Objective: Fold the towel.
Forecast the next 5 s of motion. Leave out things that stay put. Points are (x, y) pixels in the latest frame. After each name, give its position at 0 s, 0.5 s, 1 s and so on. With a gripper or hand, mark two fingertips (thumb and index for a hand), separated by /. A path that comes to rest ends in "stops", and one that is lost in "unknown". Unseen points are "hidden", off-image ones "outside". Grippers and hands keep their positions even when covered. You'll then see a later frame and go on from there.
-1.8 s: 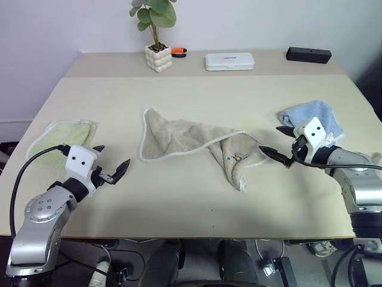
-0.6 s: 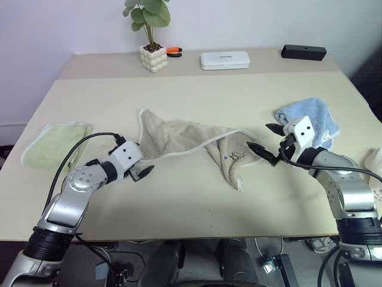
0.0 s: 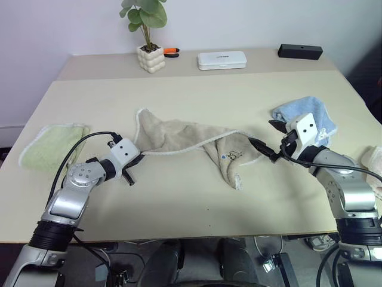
beige towel: (193, 142) (191, 143) (191, 143) (186, 118) (180, 93) (180, 135) (182, 148) (182, 147) (185, 146) stops
left gripper: (143, 153)/(144, 155) (131, 160)/(133, 161) (131, 159)/(133, 161) (110, 125)/(112, 128) (88, 91)/(92, 94) (94, 143)/(97, 146) (103, 149)/(105, 151) (105, 135)/(116, 143) (131, 130)/(149, 147) (177, 143)/(193, 168) (193, 150)/(208, 178)
right gripper: (268, 121)/(248, 138) (268, 129)/(251, 142) (256, 141)/(255, 143) (264, 114)/(263, 116) (271, 87)/(270, 90) (267, 131)/(266, 133) (258, 130)/(257, 133) (254, 118)/(249, 129) (268, 133)/(254, 146) (258, 147)/(252, 155) (253, 146)/(254, 150)
human hand: outside outside outside outside (369, 75)/(363, 75) (373, 83)/(368, 83) (375, 83)/(370, 83) (372, 80)/(366, 81) (373, 82)/(368, 82) (376, 85)/(371, 84) (375, 85)/(370, 84)

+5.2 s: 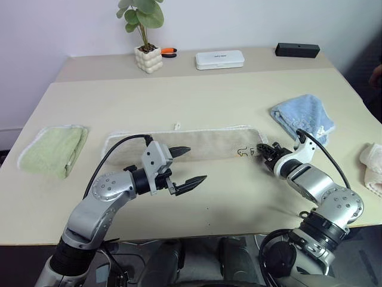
beige towel: (186, 146) (224, 145) (202, 147) (197, 148) (197, 148) (198, 148) (199, 148) (199, 148) (199, 148) (199, 148) (179, 146)
left gripper: (191, 148)/(207, 176) (190, 148)/(206, 175) (192, 150)/(208, 177) (189, 151)/(206, 176) (178, 148)/(197, 169) (160, 146)/(176, 161) (145, 148)/(150, 155) (142, 151)/(144, 156) (145, 148)/(146, 153) (147, 145)/(149, 149) (121, 137)/(123, 141)
right gripper: (257, 145)/(258, 148) (299, 133)/(300, 137) (229, 148)/(228, 150) (228, 132)/(221, 141) (219, 142)/(216, 146) (209, 141)/(205, 152) (196, 134)/(189, 160) (191, 132)/(183, 164) (193, 133)/(184, 165) (194, 135)/(185, 166) (198, 138)/(189, 169)

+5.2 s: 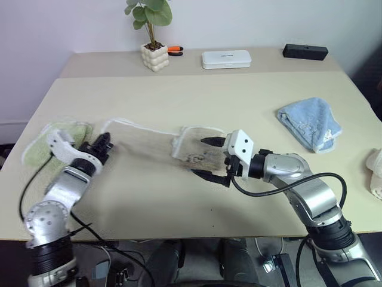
beige towel: (169, 145) (177, 143) (187, 145) (186, 146) (182, 146) (181, 146) (194, 132) (216, 108) (262, 101) (312, 112) (313, 112)
left gripper: (107, 133)/(110, 137) (160, 125)/(162, 127) (190, 130)/(190, 134) (170, 124)/(168, 129) (174, 146)/(175, 148) (154, 149)/(155, 151) (148, 151)/(150, 152) (153, 151)/(154, 152) (160, 150)/(161, 152) (167, 149)/(169, 151) (157, 144)/(158, 146)
right gripper: (201, 140)/(190, 170) (213, 141)/(202, 167) (226, 141)/(214, 161) (218, 139)/(211, 150) (196, 141)/(195, 143) (215, 145)/(204, 149) (227, 132)/(216, 137) (235, 109)/(231, 113) (271, 107)/(270, 110) (330, 116)/(328, 121) (324, 105)/(312, 116)
human hand: outside outside (381, 91)/(378, 88) (379, 89)/(375, 87) (374, 84)/(369, 84) (374, 84)/(369, 84) (372, 83)/(367, 83) (370, 82)/(365, 82) (367, 80)/(362, 81) (368, 81)/(362, 81) (371, 84)/(365, 84)

